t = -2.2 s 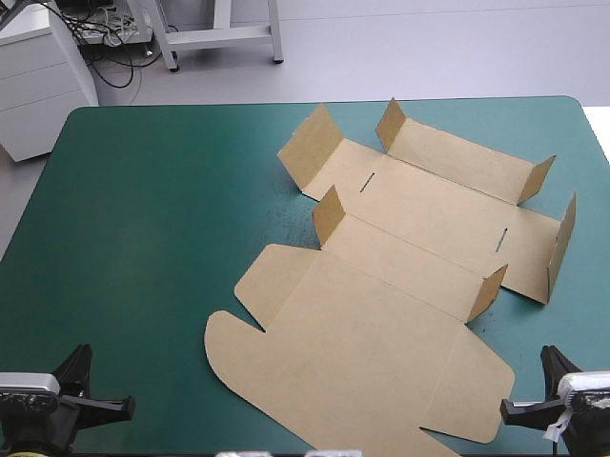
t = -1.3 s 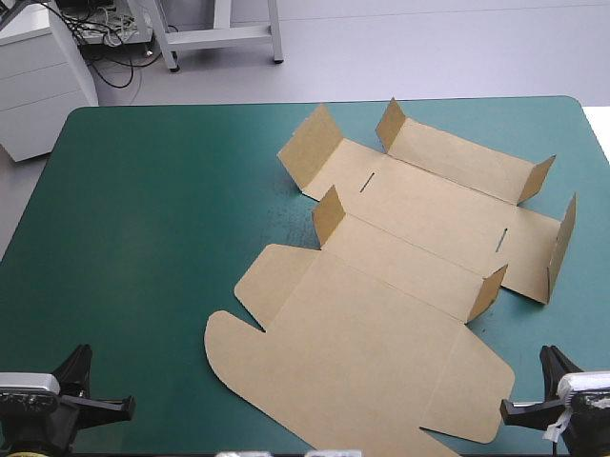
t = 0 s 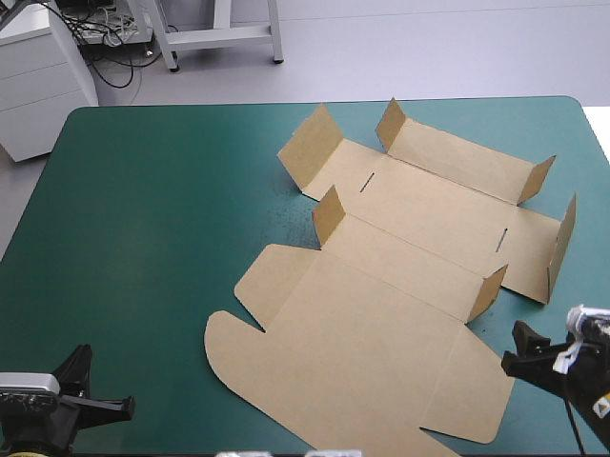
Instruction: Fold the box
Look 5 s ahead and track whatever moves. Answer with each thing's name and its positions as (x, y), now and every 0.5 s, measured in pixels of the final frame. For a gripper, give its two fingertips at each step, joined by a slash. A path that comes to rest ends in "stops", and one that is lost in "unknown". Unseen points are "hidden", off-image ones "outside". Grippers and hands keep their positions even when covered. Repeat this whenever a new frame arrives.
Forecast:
brown cardboard box: (391, 288) (391, 288) (391, 288) (391, 288) (384, 289) (357, 290) (326, 294) (325, 297) stops
left gripper: (81, 347)/(89, 347) (81, 347)/(89, 347) (81, 347)/(89, 347) (81, 347)/(89, 347) (81, 347)/(89, 347) (81, 347)/(89, 347) (81, 347)/(89, 347) (81, 347)/(89, 347) (81, 346)/(89, 346) (82, 346)/(90, 346) (69, 345)/(102, 345)
right gripper: (516, 324)/(521, 323) (492, 308)/(516, 317) (470, 293)/(510, 312) (480, 299)/(491, 303) (470, 275)/(475, 276) (421, 215)/(425, 212) (352, 199)/(355, 195) (335, 203)/(336, 198) (334, 206)/(336, 198) (351, 188)/(358, 178) (377, 162)/(388, 157)

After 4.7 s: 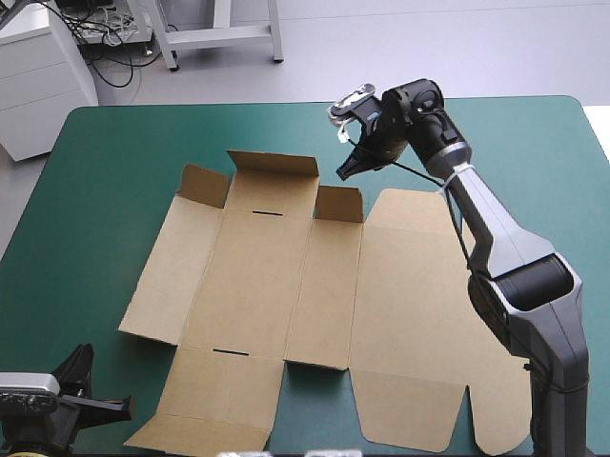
brown cardboard box: (327, 299) (327, 299) (327, 299) (327, 299) (327, 299) (327, 299) (327, 299) (327, 299) (328, 298) (326, 297) (312, 291)
left gripper: (82, 346)/(91, 346) (58, 345)/(112, 345) (75, 315)/(117, 323) (100, 279)/(119, 297) (125, 243)/(122, 271) (146, 252)/(135, 276) (166, 269)/(150, 288) (186, 287)/(166, 300) (190, 296)/(171, 304) (187, 279)/(182, 282) (205, 210)/(202, 209)
right gripper: (364, 169)/(375, 161) (388, 156)/(400, 154) (428, 206)/(439, 205) (472, 268)/(481, 268) (516, 331)/(524, 330) (515, 348)/(522, 346) (507, 356)/(514, 354) stops

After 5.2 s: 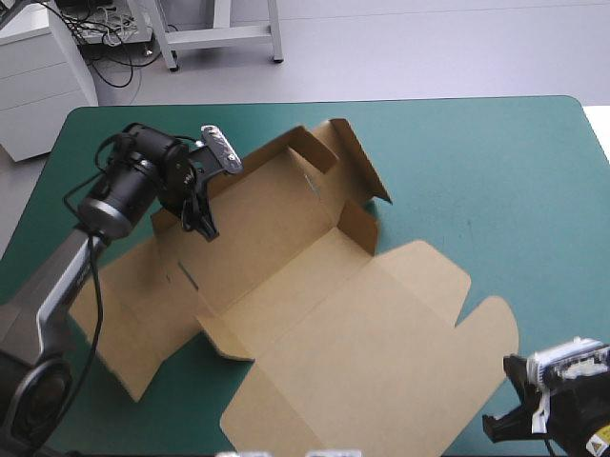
brown cardboard box: (307, 289) (315, 293) (331, 298) (351, 304) stops
left gripper: (212, 187)/(209, 184) (245, 182)/(243, 178) (274, 187)/(273, 183) (302, 198)/(301, 193) (305, 197)/(305, 191) (303, 194)/(303, 188) stops
right gripper: (506, 359)/(513, 356) (507, 360)/(514, 357) (507, 360)/(514, 357) (507, 360)/(514, 357) (509, 359)/(515, 357) (509, 353)/(516, 352) (506, 318)/(512, 316) (497, 224)/(504, 221) (489, 154)/(494, 151) (477, 142)/(482, 137) (467, 172)/(472, 169)

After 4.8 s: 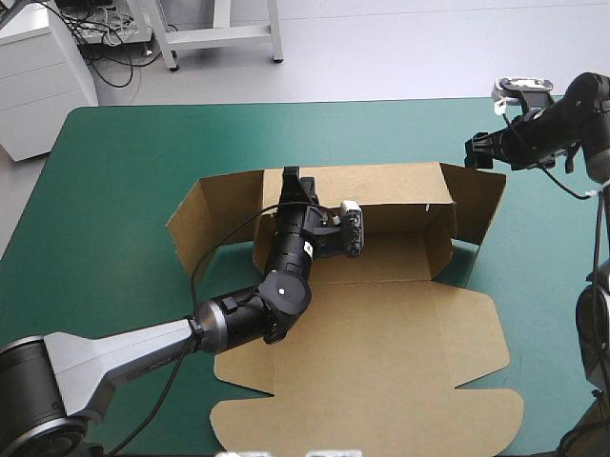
brown cardboard box: (353, 302) (350, 302) (350, 302) (351, 302) (351, 301) (352, 300) (350, 300) (348, 301) (345, 302) (349, 297) (357, 289)
left gripper: (302, 192)/(302, 187) (301, 191)/(301, 186) (301, 191)/(301, 186) (301, 191)/(301, 186) (302, 192)/(302, 186) (302, 192)/(302, 186) (301, 192)/(301, 186) (300, 191)/(300, 186) (299, 191)/(299, 185) (299, 197)/(299, 184) (301, 209)/(301, 182)
right gripper: (467, 164)/(472, 160) (468, 192)/(472, 188) (465, 229)/(469, 226) (452, 239)/(456, 235) (442, 242)/(446, 238) (433, 246)/(436, 241) (428, 243)/(431, 238) (427, 235)/(432, 230) (427, 227)/(432, 222) (429, 218)/(435, 213) (432, 209)/(439, 205)

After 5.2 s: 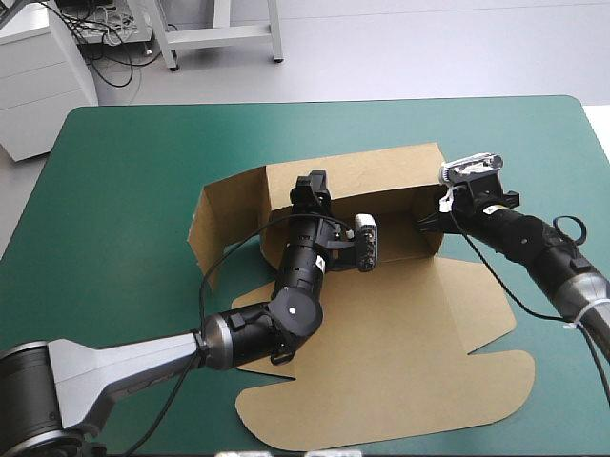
brown cardboard box: (360, 286) (358, 273) (357, 270) (357, 272) (356, 272) (347, 274) (340, 288) (341, 310) (356, 313) (367, 312) (367, 309)
left gripper: (301, 214)/(301, 181) (303, 226)/(303, 193) (304, 233)/(306, 202) (230, 228)/(233, 202) (103, 212)/(106, 195) (114, 222)/(114, 203) stops
right gripper: (434, 205)/(440, 201) (429, 189)/(435, 185) (426, 185)/(433, 181) (426, 186)/(433, 182) (426, 186)/(433, 182) (429, 174)/(437, 171) (436, 195)/(446, 193) (427, 232)/(438, 231) (422, 216)/(433, 214) (419, 205)/(433, 201) (413, 188)/(445, 183)

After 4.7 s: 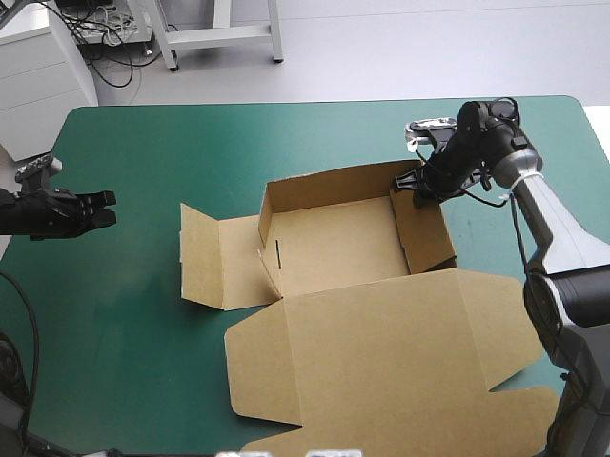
brown cardboard box: (368, 310) (367, 308) (367, 308) (367, 308) (368, 308) (378, 305) (368, 282) (357, 267) (351, 266) (366, 260) (381, 253)
left gripper: (116, 219)/(114, 200) (117, 220)/(115, 201) (117, 220)/(115, 201) (118, 221)/(116, 202) (118, 221)/(116, 202) (118, 221)/(116, 202) (127, 216)/(126, 205) (151, 211)/(150, 206) (189, 207)/(188, 202) (215, 200)/(214, 194) (240, 192)/(239, 187)
right gripper: (417, 205)/(437, 200) (411, 177)/(451, 172) (421, 208)/(463, 203) (417, 223)/(456, 219) (422, 229)/(454, 223) (438, 217)/(450, 213) (465, 190)/(481, 186) (476, 173)/(494, 169) (464, 172)/(477, 168) (461, 165)/(473, 161) (458, 158)/(469, 154)

